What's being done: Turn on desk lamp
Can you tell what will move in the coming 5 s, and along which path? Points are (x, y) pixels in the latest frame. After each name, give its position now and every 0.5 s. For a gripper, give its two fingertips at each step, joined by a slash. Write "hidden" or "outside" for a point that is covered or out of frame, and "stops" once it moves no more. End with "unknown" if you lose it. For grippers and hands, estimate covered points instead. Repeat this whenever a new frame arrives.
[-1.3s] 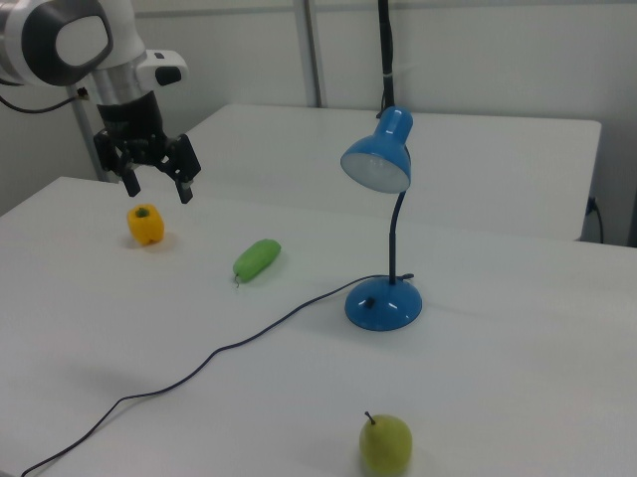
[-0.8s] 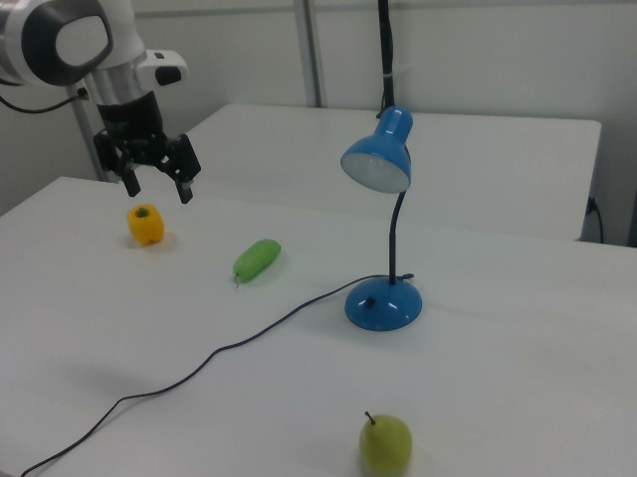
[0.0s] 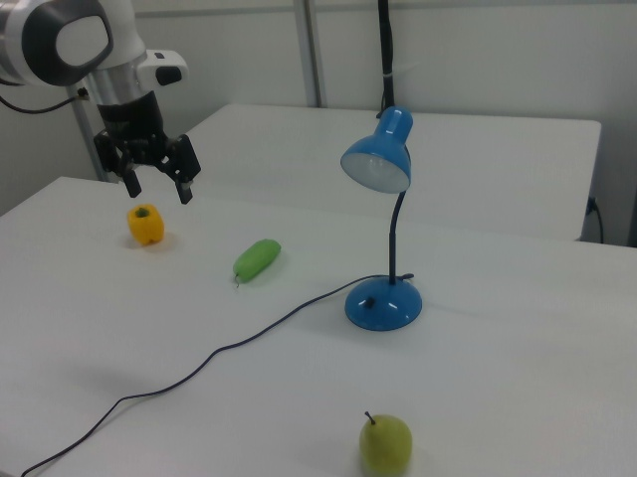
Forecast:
gripper: (187, 200)/(140, 195) (171, 205)/(160, 204) (168, 206)/(168, 206) (174, 210)/(174, 210) (222, 233)/(222, 232) (274, 263)/(274, 263) (313, 275)/(313, 275) (350, 277)/(349, 277) (362, 285)/(362, 285) (369, 295)/(369, 294) (373, 296)/(373, 296)

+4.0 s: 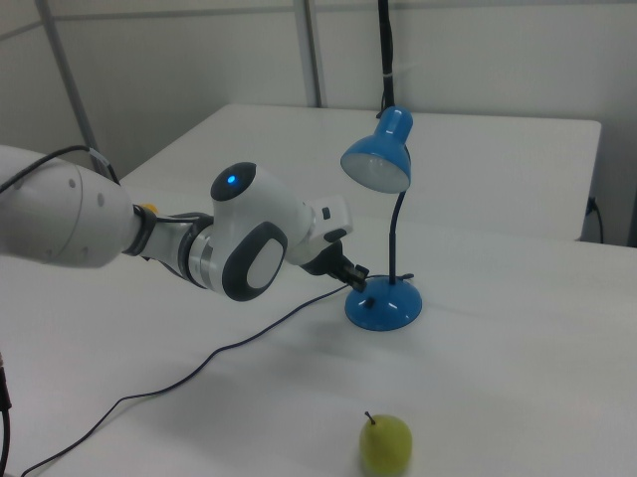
gripper: (362, 286)/(362, 286) (370, 295)/(369, 295) (373, 296)/(373, 295) (374, 295)/(373, 295) (374, 295)/(374, 295) (374, 296)/(374, 296) (374, 294)/(374, 294) (357, 294)/(356, 294) (314, 308)/(302, 303) (274, 288)/(236, 269) (222, 235)/(187, 216)

